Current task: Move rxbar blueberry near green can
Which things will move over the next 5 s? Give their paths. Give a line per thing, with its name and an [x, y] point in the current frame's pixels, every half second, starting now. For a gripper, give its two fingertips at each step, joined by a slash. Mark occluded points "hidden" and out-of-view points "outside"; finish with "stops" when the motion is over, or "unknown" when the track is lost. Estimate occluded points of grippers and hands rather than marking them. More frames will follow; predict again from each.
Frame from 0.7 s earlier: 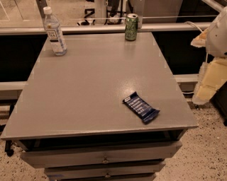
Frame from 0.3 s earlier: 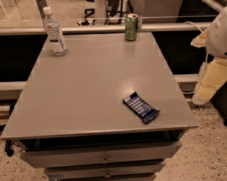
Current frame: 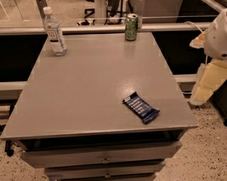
dark blue snack bar: [141, 108] [141, 108] [141, 108] [141, 108] [141, 108] [141, 108] [141, 108] [141, 108] [141, 108] [140, 100] [137, 77]
robot gripper with yellow fingers: [190, 45]/[194, 103] [171, 64]/[169, 115] [151, 80]/[147, 126] [145, 80]/[139, 129] [143, 80]/[136, 130] [144, 80]/[136, 129] [140, 87]/[134, 125] [136, 92]/[132, 120] [135, 96]/[132, 116] [135, 90]/[132, 106] [130, 67]/[128, 83]

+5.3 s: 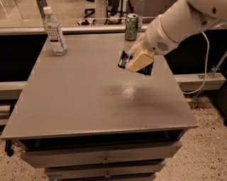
dark blue snack bar: [136, 63] [136, 60] [137, 48] [139, 38] [144, 31] [146, 28] [145, 31] [145, 32] [146, 30] [142, 43] [140, 44]
robot gripper with yellow fingers: [129, 53]/[128, 69] [129, 50]/[128, 66] [130, 39]/[130, 54] [134, 29]/[134, 42] [139, 22]/[138, 36] [141, 19]/[140, 33] [140, 22]/[140, 35] [140, 24]/[140, 36] [141, 22]/[140, 35] [142, 18]/[140, 41] [150, 10]/[144, 45]

